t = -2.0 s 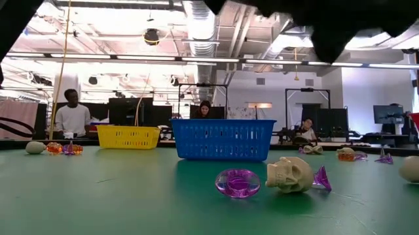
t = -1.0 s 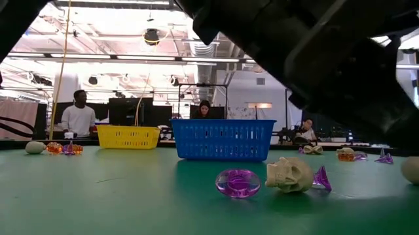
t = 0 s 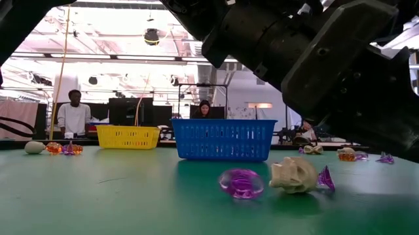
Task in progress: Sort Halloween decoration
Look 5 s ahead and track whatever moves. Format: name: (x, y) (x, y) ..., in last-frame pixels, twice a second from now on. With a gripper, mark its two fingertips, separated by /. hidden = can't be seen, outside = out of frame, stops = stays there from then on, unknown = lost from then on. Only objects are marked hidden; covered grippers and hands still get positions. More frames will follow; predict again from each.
robot's left gripper: outside outside outside outside outside outside outside (247, 68)/(243, 69) (190, 11)/(187, 6) (178, 21)/(174, 13) (177, 23)/(173, 16)
robot's right gripper: (357, 27)/(343, 44) (354, 27)/(341, 44) (352, 27)/(339, 44) (353, 27)/(339, 44) (369, 20)/(350, 39) outside outside (330, 1)/(325, 19) (380, 96)/(387, 101) (373, 138)/(387, 140) (376, 152)/(385, 154)

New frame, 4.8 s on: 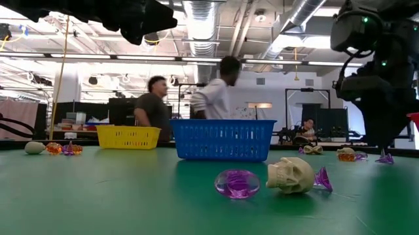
purple toy witch hat: (382, 157) (383, 157) (385, 157) (352, 133) (276, 91) (257, 113) (238, 135) (223, 152) stops
purple toy witch hat: (387, 159) (390, 159) (394, 159) (393, 159) (378, 159) stops
robot's left gripper: (177, 21)/(174, 13) (176, 24)/(173, 17) (176, 25)/(173, 19) (175, 32)/(172, 27) (173, 47)/(171, 44) (155, 67)/(155, 66) (120, 78)/(109, 67) outside outside outside outside
robot's right gripper: (373, 147)/(384, 150) (378, 154)/(383, 155) (389, 162)/(393, 163) (375, 142)/(375, 142) (249, 91)/(249, 91) (222, 100)/(227, 103) (257, 65)/(259, 70) (232, 54)/(235, 58) (219, 58)/(224, 61) (214, 56)/(219, 60) (214, 56)/(219, 60)

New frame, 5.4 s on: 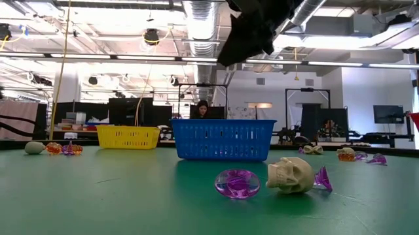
purple toy witch hat: hidden (117, 81) (195, 76) (215, 101) hidden hidden hidden hidden hidden hidden hidden
beige toy skull: (308, 149) (308, 149) (308, 149) (308, 149) (308, 149) (308, 149) (308, 149) (291, 151) (277, 153) (283, 155) (283, 155)
robot's left gripper: outside (129, 70)/(129, 70) (193, 76)/(193, 76) (214, 100)/(213, 98) (182, 87)/(180, 84) (157, 70)/(155, 66) (151, 60)/(147, 55) stops
robot's right gripper: (220, 60)/(224, 64) (251, 92)/(252, 92) (261, 91)/(262, 92) (278, 91)/(281, 93) (293, 115)/(297, 115) (307, 142)/(319, 141) (311, 151)/(324, 150) (311, 145)/(323, 143) (313, 149)/(325, 147) (314, 153)/(324, 152) (310, 152)/(319, 151)

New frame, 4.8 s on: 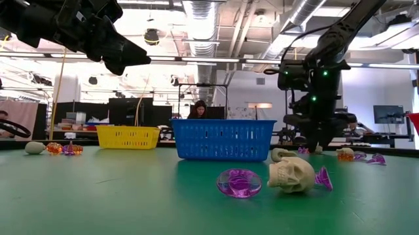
purple toy witch hat: (378, 159) (378, 159) (378, 159) (378, 159) (378, 159) (378, 159) (378, 159) (378, 159) (378, 159) (373, 154) (330, 127)
beige toy skull: (318, 149) (317, 149) (318, 142) (322, 102) (402, 78) hidden hidden hidden hidden hidden hidden
robot's left gripper: (151, 59)/(147, 54) (150, 59)/(147, 54) (150, 59)/(147, 54) (150, 58)/(146, 53) (150, 59)/(146, 54) (149, 60)/(145, 55) (148, 59)/(144, 54) (147, 62)/(143, 57) (147, 66)/(143, 61) stops
robot's right gripper: (310, 152)/(320, 151) (312, 157)/(322, 156) (312, 150)/(319, 150) (302, 106)/(308, 112) outside outside outside (377, 118)/(393, 125) (377, 153)/(389, 154) (379, 161)/(384, 162) (323, 114)/(324, 115)

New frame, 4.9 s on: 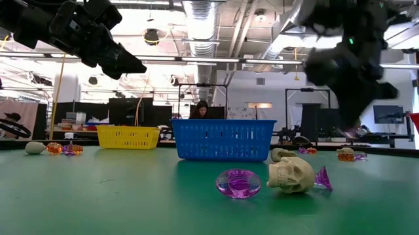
purple toy witch hat: (352, 133) (246, 101) (247, 118) (248, 135) (249, 153) stops
orange toy pumpkin: (54, 148) (54, 148) (54, 148) (54, 148) (54, 148) (54, 148) (54, 148) (54, 148) (70, 125) (118, 110) (139, 118)
beige toy skull: (35, 148) (35, 148) (35, 148) (35, 148) (35, 148) (35, 148) (35, 148) (35, 148) (23, 148) (19, 148) (18, 148)
robot's left gripper: (146, 68)/(142, 64) (146, 68)/(142, 64) (146, 74)/(142, 69) (101, 124)/(99, 123) (68, 128)/(68, 127) (56, 141)/(57, 141) (54, 154)/(54, 156) (43, 155)/(42, 156) (67, 134)/(65, 134) (137, 103)/(138, 105) (135, 119)/(139, 119)
robot's right gripper: (346, 130)/(346, 130) (246, 99)/(247, 100) (237, 95)/(240, 98) (237, 79)/(238, 82) (245, 93)/(245, 94) (244, 92)/(245, 93) (243, 91)/(244, 92) (243, 91)/(244, 92) (244, 90)/(244, 91) (251, 51)/(250, 53) (262, 50)/(261, 53)

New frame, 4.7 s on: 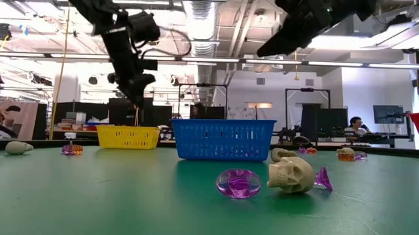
orange toy pumpkin: (139, 106) (138, 127) (138, 144) stops
robot's left gripper: (141, 108)/(143, 109) (133, 124)/(138, 125) (154, 114)/(158, 112) (147, 112)/(145, 109) (83, 109)/(73, 98) outside outside (58, 102)/(44, 104) (82, 137)/(70, 140) (71, 150)/(57, 154) (71, 150)/(60, 154)
robot's right gripper: (258, 52)/(257, 54) (264, 50)/(263, 53) (265, 53)/(265, 57) (264, 70)/(264, 73) (267, 75)/(267, 77) (264, 72)/(265, 75) (261, 68)/(261, 71) (261, 68)/(261, 71) (264, 71)/(264, 74) stops

